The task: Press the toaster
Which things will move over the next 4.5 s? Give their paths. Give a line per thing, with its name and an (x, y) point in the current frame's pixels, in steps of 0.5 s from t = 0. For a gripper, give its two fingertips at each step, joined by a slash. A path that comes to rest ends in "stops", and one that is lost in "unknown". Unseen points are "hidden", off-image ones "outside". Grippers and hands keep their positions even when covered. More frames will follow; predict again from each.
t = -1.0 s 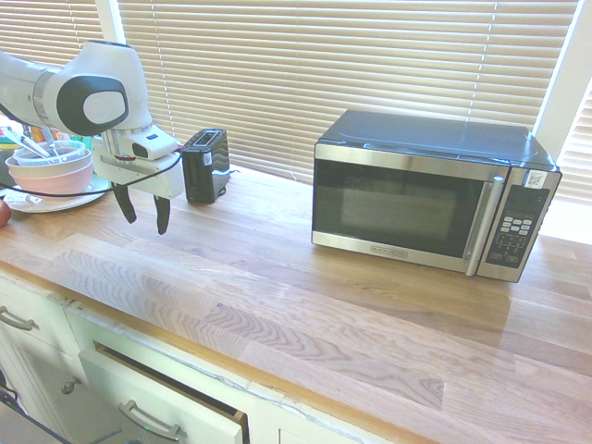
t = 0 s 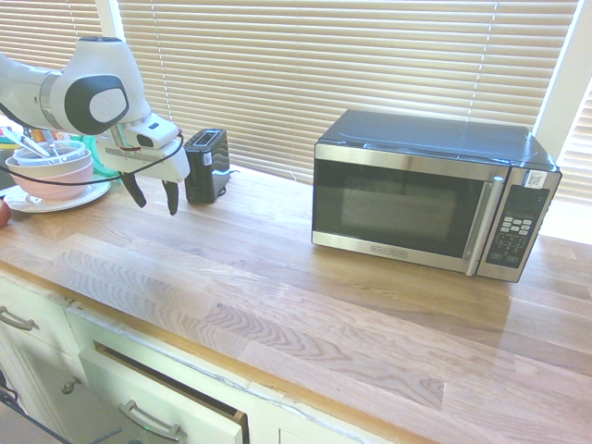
gripper: (173, 211)/(143, 205) (180, 195)/(150, 189) (187, 174)/(158, 170) (195, 152)/(167, 152) (197, 146)/(170, 148) (194, 142)/(176, 144) (193, 143)/(186, 144) (193, 143)/(193, 143) (196, 147)/(196, 147) (195, 160)/(195, 160)

